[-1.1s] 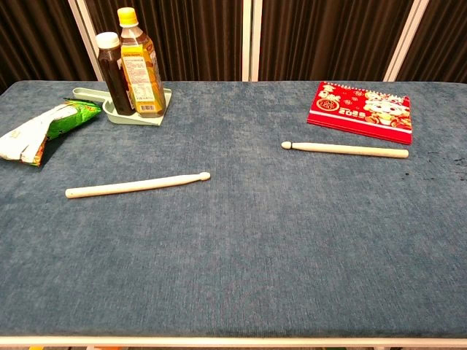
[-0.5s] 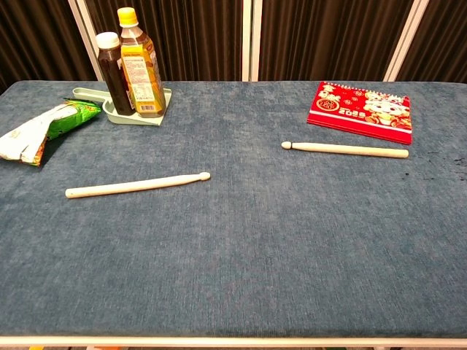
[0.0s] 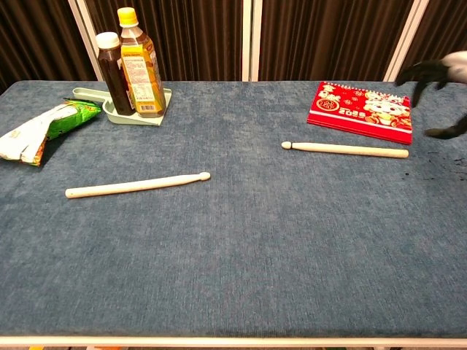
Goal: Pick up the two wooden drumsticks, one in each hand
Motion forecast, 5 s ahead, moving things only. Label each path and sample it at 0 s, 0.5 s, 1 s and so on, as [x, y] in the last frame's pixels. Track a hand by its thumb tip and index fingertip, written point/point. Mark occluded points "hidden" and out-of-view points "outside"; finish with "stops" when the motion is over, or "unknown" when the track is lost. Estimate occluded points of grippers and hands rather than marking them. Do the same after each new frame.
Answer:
plain wooden drumstick: [138, 185] [138, 185] [138, 185] [138, 185] [138, 185] [138, 185] [138, 185] [138, 185] [139, 182] [149, 159] [182, 98]
wooden drumstick with black ring: [345, 149] [345, 149] [345, 149] [344, 143] [342, 113] [375, 64] [390, 61] [386, 72] [386, 77] [380, 89] [316, 101]
left robot hand: outside outside outside outside outside outside [86, 195]/[93, 173] [88, 201]/[94, 183] [93, 197]/[97, 184] [104, 182]/[105, 169] [129, 144]/[129, 131]
right robot hand: [425, 133]/[397, 84] [391, 151]/[373, 125] [383, 157]/[375, 144] [380, 152]/[373, 140] [382, 125]/[372, 112] [419, 82]/[408, 64] [431, 77]/[427, 61] [429, 88]/[424, 72] [428, 93]/[423, 78] [423, 115]/[416, 100] [362, 144]/[355, 127]

